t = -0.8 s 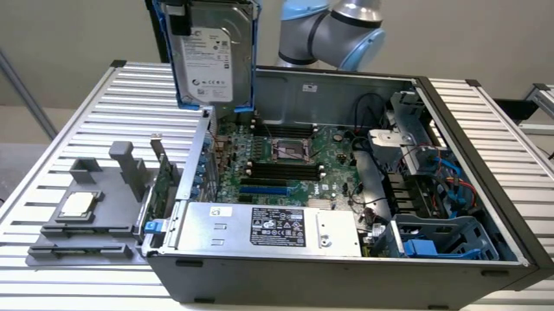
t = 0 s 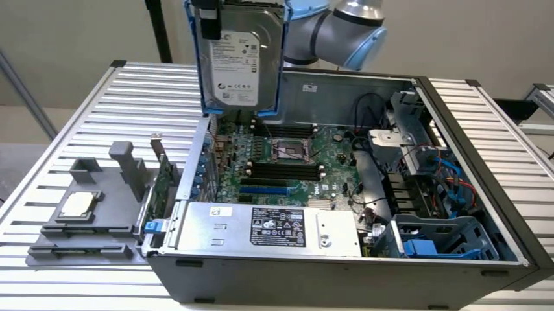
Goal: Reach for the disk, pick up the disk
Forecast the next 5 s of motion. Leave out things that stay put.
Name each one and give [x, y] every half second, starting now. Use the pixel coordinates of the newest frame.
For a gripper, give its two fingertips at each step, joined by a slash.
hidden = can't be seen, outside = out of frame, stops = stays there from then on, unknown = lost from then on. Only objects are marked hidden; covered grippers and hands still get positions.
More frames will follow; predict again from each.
hard disk in blue caddy: [239, 59] [256, 62] [274, 66] [289, 70] [305, 74] [320, 79] [334, 83] [351, 88] [370, 93] [391, 98] [412, 102]
robot gripper: [211, 39]/[214, 29] [230, 43]/[231, 33] [248, 48]/[249, 37] [264, 52]/[265, 42] [280, 57]/[280, 46] [296, 62]/[296, 51] [311, 67]/[310, 55] [330, 71]/[328, 60] [351, 76]/[349, 65] [374, 81]/[370, 69] [396, 86]/[392, 74]

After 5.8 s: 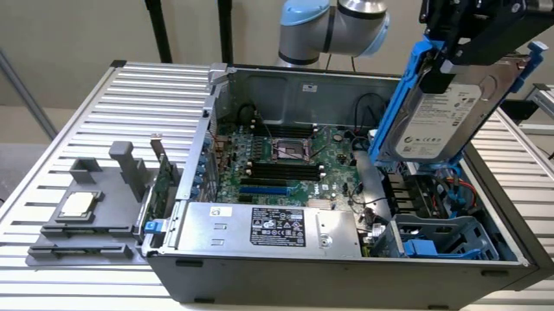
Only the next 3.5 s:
hard disk in blue caddy: [447, 110] [461, 117] [474, 125] [486, 134] [499, 145] [509, 154] [512, 158] [512, 159]
robot gripper: [432, 93]/[426, 81] [447, 101]/[441, 89] [463, 110]/[456, 97] [478, 119]/[471, 106] [493, 129]/[485, 116] [506, 140]/[497, 126] [509, 144]/[500, 130] [510, 146]/[501, 132]

